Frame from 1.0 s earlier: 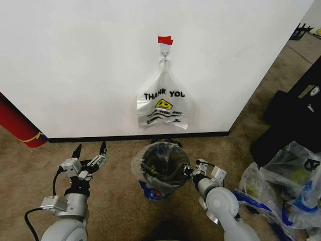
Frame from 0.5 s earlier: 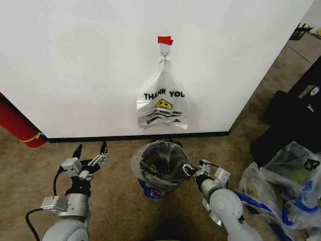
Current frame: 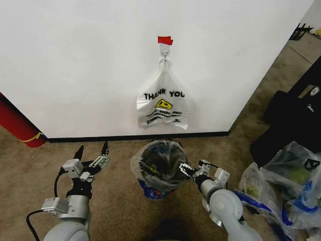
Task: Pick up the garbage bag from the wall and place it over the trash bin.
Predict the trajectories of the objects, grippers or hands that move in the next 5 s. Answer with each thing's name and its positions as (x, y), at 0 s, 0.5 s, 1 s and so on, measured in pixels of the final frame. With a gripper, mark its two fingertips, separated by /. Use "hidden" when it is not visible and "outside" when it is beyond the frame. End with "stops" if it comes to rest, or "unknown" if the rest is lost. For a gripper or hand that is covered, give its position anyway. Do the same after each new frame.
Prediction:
robot's left gripper: (83, 146)/(105, 142) (94, 148)/(116, 146) (132, 159)/(154, 164) (147, 155)/(166, 166) (152, 155)/(169, 165) (162, 165)/(180, 177) (163, 168)/(180, 179) (163, 165)/(180, 176) (157, 157)/(175, 166) (132, 136)/(152, 138) (81, 129)/(104, 128)
robot's right gripper: (194, 168)/(180, 161) (194, 165)/(182, 158) (196, 164)/(183, 159) (199, 164)/(185, 159) (196, 165)/(182, 160) (196, 166)/(183, 159) (196, 166)/(183, 159) (194, 172)/(180, 167) (199, 160)/(185, 156) (234, 142)/(214, 139) (256, 148)/(230, 144)

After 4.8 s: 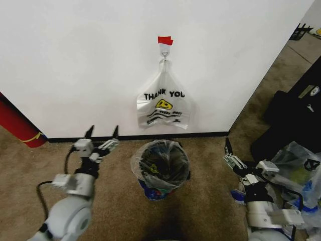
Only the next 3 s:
robot's left gripper: (94, 126)/(116, 126) (72, 136)/(98, 135) stops
robot's right gripper: (254, 144)/(229, 140) (257, 150)/(229, 147) (259, 148)/(232, 145) stops

